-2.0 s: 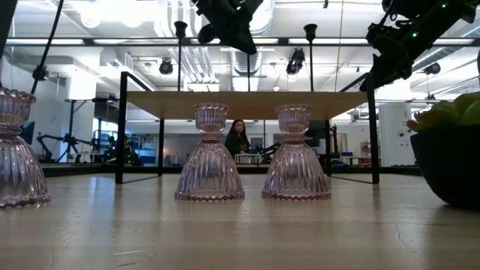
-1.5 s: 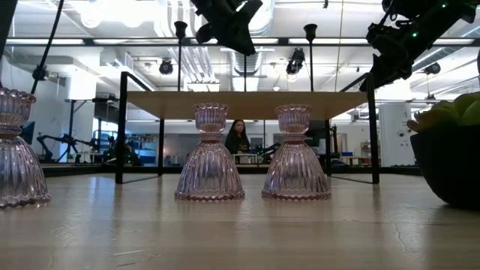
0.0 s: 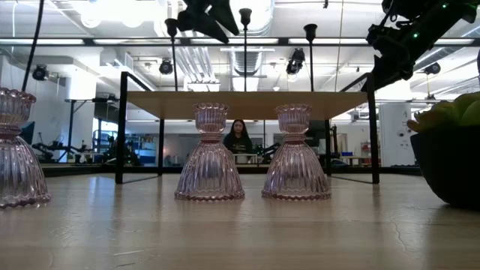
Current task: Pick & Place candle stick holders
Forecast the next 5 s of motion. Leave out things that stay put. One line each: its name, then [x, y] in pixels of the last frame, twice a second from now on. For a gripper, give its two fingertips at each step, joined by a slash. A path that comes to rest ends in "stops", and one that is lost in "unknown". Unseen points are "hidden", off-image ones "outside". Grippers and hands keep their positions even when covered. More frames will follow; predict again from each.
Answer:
robot's left gripper: [224, 40]/[232, 34] [227, 34]/[235, 29] [231, 27]/[239, 22] outside outside [168, 33]/[173, 30] [166, 51]/[170, 51] [153, 55]/[150, 49] [145, 13]/outside [143, 32]/[128, 20] [153, 20]/[141, 11]
robot's right gripper: [362, 92]/[363, 93] [361, 92]/[363, 93] [361, 92]/[363, 93] [362, 92]/[364, 94] [362, 92]/[364, 93] [362, 92]/[363, 93] [362, 93]/[364, 94] [369, 63]/[369, 64] [349, 3]/[348, 4] [346, 7]/[345, 10] [343, 85]/[343, 87]

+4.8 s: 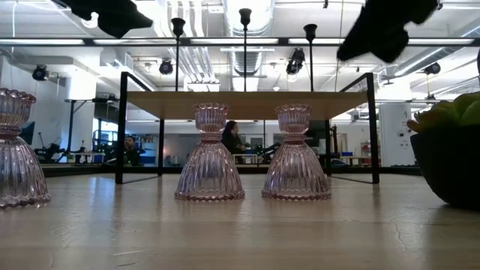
pink glass candlestick holder: [295, 152] [295, 152] [295, 152] [293, 152] [291, 152] [289, 152] [287, 150] [302, 115] [299, 32] [293, 58] [285, 71]
robot's left gripper: [149, 24]/[136, 13] [154, 15]/[142, 7] stops
robot's right gripper: [339, 55]/[339, 57] [342, 121]/[341, 126] [323, 141]/[324, 144] [298, 126]/[302, 133] [285, 147]/[289, 151] [272, 140]/[278, 146] [271, 141]/[274, 145] [283, 127]/[284, 131] [291, 18]/[292, 27] [285, 50]/[287, 55] [277, 66]/[280, 69]

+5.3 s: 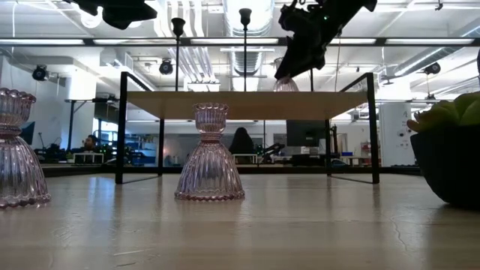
robot's right gripper: [276, 77]/[279, 80] [276, 78]/[278, 81] [276, 78]/[279, 81] [274, 77]/[279, 82] [276, 77]/[281, 81] [279, 78]/[285, 82] [280, 75]/[286, 78] [280, 75]/[289, 78] [282, 75]/[291, 78] [289, 45]/[297, 50] outside/[307, 2]

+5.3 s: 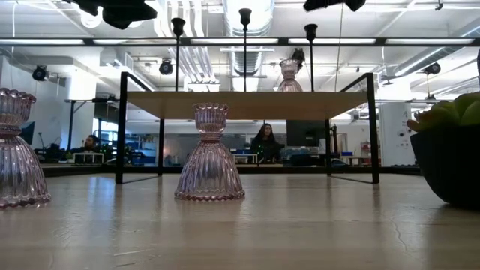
pink glass candlestick holder: [6, 149] [6, 149] [6, 149] [6, 149] [6, 149] [5, 148] [3, 148] [13, 140] [79, 90] [178, 34] [190, 49]
robot's left gripper: [155, 15]/[142, 7] [153, 17]/[142, 6] [63, 114]/[44, 102] outside [6, 130]/outside [17, 129]/outside [25, 139]/outside [27, 142]/outside [107, 78]/[86, 70] [195, 22]/[198, 16] [217, 58]/[224, 55]
robot's right gripper: outside/[305, 7] [311, 5]/[310, 12] [306, 8]/[307, 13] [302, 5]/[304, 10] [300, 2]/[301, 7] outside/[299, 4] [298, 2]/[299, 6] [298, 3]/[300, 6] [300, 6]/[301, 9] [301, 8]/[302, 10] [303, 11]/[304, 14]

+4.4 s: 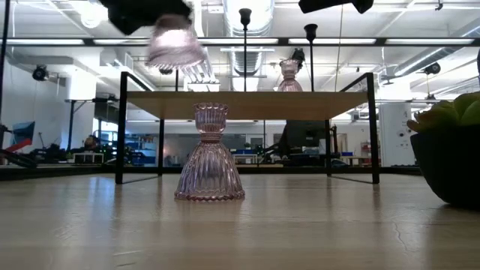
pink glass candlestick holder: [175, 31] [188, 46] [200, 61] [213, 76] [209, 78] [205, 79] [203, 80] [204, 80] stops
robot's left gripper: [186, 26]/[186, 19] [214, 52]/[221, 49] [219, 71]/[226, 69] [212, 73]/[219, 72] [209, 76]/[217, 75] [207, 77]/[214, 76] [203, 80]/[215, 80] [206, 79]/[218, 78] [207, 78]/[218, 78] [205, 79]/[221, 78] [208, 75]/[225, 73]
robot's right gripper: [301, 8]/[302, 10] [302, 9]/[303, 11] [306, 15]/[306, 17] [306, 15]/[306, 17] [306, 15]/[306, 17] [305, 15]/[306, 17] [306, 20]/[307, 21] stops

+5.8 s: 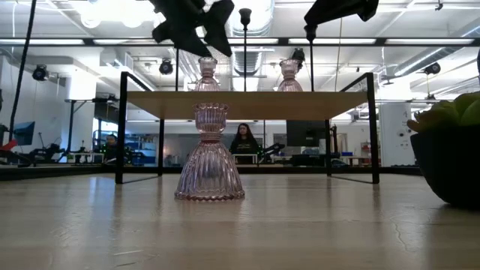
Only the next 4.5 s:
pink glass candlestick holder: [210, 152] [210, 152] [210, 152] [210, 152] [210, 152] [210, 152] [197, 148] [211, 114] [233, 74] [245, 51]
robot's left gripper: [208, 54]/[225, 53] [201, 13]/[212, 7] [158, 39]/[138, 35] [135, 94]/[114, 96] [133, 106]/[116, 110] stops
robot's right gripper: [306, 22]/[307, 24] [306, 19]/[306, 22] [277, 36]/[277, 40] [242, 103]/[245, 108] [210, 140]/[224, 141] [193, 134]/[210, 139] [186, 142]/[201, 147] [192, 132]/[205, 137] [225, 23]/[236, 30] [237, 49]/[248, 52]

